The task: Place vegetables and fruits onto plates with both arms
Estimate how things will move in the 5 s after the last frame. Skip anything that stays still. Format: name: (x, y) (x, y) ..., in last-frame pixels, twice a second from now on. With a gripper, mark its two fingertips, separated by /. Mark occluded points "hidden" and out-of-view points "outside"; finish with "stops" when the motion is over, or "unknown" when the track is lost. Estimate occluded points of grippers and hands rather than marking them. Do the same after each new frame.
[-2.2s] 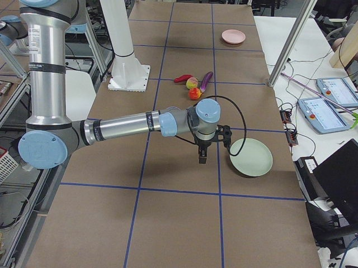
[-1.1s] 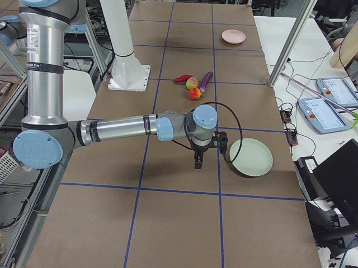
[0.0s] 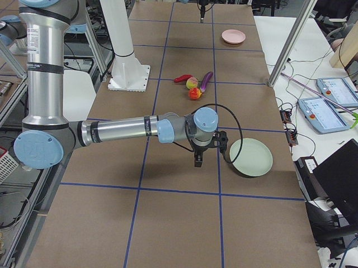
red chili pepper: (183, 78) (183, 78) (183, 78) (183, 78) (183, 78) (183, 78) (182, 77) (190, 63) (212, 48) (227, 38) (231, 37)
robot's left gripper: (201, 21)/(201, 24) (194, 46)/(193, 51) (187, 61)/(185, 67) (184, 68)/(182, 74) (186, 71)/(184, 78) (187, 74)/(185, 81) (187, 76)/(187, 81) (191, 59)/(191, 61) (212, 38)/(213, 41) (233, 36)/(234, 38) (236, 30)/(238, 33)
robot's right gripper: (197, 145)/(197, 163) (199, 143)/(199, 160) (201, 140)/(204, 157) (203, 130)/(207, 147) (201, 126)/(205, 142) (200, 126)/(204, 142) (200, 128)/(204, 144) (205, 123)/(208, 138) (208, 101)/(209, 115) (199, 86)/(198, 98) (193, 84)/(192, 96)

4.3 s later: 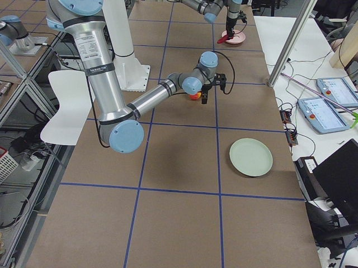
red chili pepper: (225, 39) (229, 38) (233, 37) stops
red pomegranate: (195, 94) (195, 94) (195, 94) (195, 94) (195, 94) (195, 94) (195, 94) (212, 102) (229, 109) (245, 122) (257, 144)
robot's left gripper: (226, 37)/(227, 39) (236, 32)/(238, 34) (236, 28)/(239, 32) (237, 27)/(241, 34) (237, 29)/(241, 35) (237, 29)/(241, 36) (237, 30)/(241, 36) (231, 40)/(236, 46) (215, 60)/(223, 64) (205, 69)/(215, 73) (202, 71)/(211, 76)
robot's right gripper: (203, 91)/(203, 103) (194, 83)/(193, 95) (192, 85)/(191, 97) (192, 83)/(190, 95) (195, 83)/(193, 94) (196, 85)/(194, 96) (197, 87)/(195, 97) (205, 85)/(202, 94) (227, 95)/(225, 105) (252, 120)/(250, 130) (260, 144)/(258, 153)

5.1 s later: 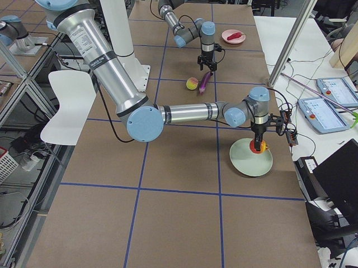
purple eggplant: (206, 81) (206, 81) (207, 79) (216, 67) (225, 56) (232, 42) (237, 34) stops
red pomegranate: (258, 146) (257, 158) (256, 167) stops
robot's left gripper: (202, 72)/(211, 76) (201, 75)/(211, 79) (203, 78)/(211, 81) (210, 74)/(215, 76) (225, 55)/(229, 57) (235, 37)/(237, 39) (237, 31)/(239, 34) (240, 32)/(241, 35) (239, 31)/(243, 36) stops
robot's right gripper: (259, 145)/(257, 155) (259, 148)/(257, 160) (261, 141)/(259, 154) (254, 134)/(253, 147) (236, 115)/(232, 128) (216, 95)/(212, 108) (207, 86)/(203, 99) (204, 85)/(201, 98) (200, 85)/(197, 98) (190, 80)/(186, 92) (186, 77)/(181, 87)

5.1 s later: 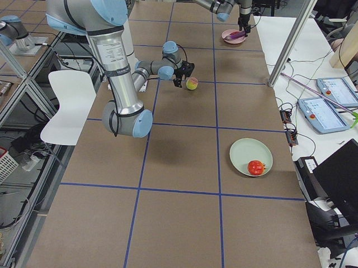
yellow-pink peach: (192, 84) (192, 84) (192, 84) (192, 84) (193, 83) (195, 83) (205, 84) (215, 84) (235, 101) (244, 125) (251, 149)
robot's left gripper: (240, 31)/(245, 37) (238, 34)/(243, 40) (237, 35)/(243, 41) (237, 36)/(243, 41) (237, 36)/(243, 41) (237, 36)/(242, 41) (237, 36)/(242, 41) (237, 36)/(242, 40) (227, 31)/(232, 35) (218, 26)/(221, 30) (212, 19)/(214, 25)
robot's right gripper: (186, 77)/(181, 87) (188, 75)/(182, 85) (189, 76)/(184, 86) (191, 77)/(185, 87) (192, 78)/(187, 88) (194, 78)/(189, 86) (200, 77)/(195, 85) (214, 78)/(209, 86) (234, 94)/(231, 102) (249, 122)/(247, 131) (250, 143)/(248, 152)

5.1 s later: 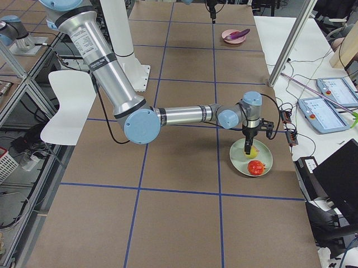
robot's left gripper: (211, 19)/(213, 24) (204, 14)/(205, 20) (198, 11)/(196, 16) (201, 2)/(199, 7) outside stops
robot's right gripper: (250, 144)/(248, 153) (251, 138)/(248, 151) (240, 131)/(236, 147) (219, 139)/(216, 156) (203, 146)/(201, 165) (194, 149)/(193, 168) (191, 149)/(190, 167) (190, 151)/(190, 168) (190, 153)/(191, 170) stops

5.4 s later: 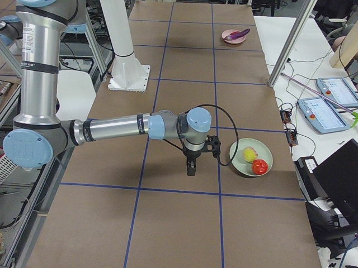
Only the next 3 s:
robot's right gripper: (188, 155)/(189, 173) (187, 155)/(188, 173) (187, 156)/(188, 174) (187, 156)/(188, 174) (188, 160)/(188, 178) stops

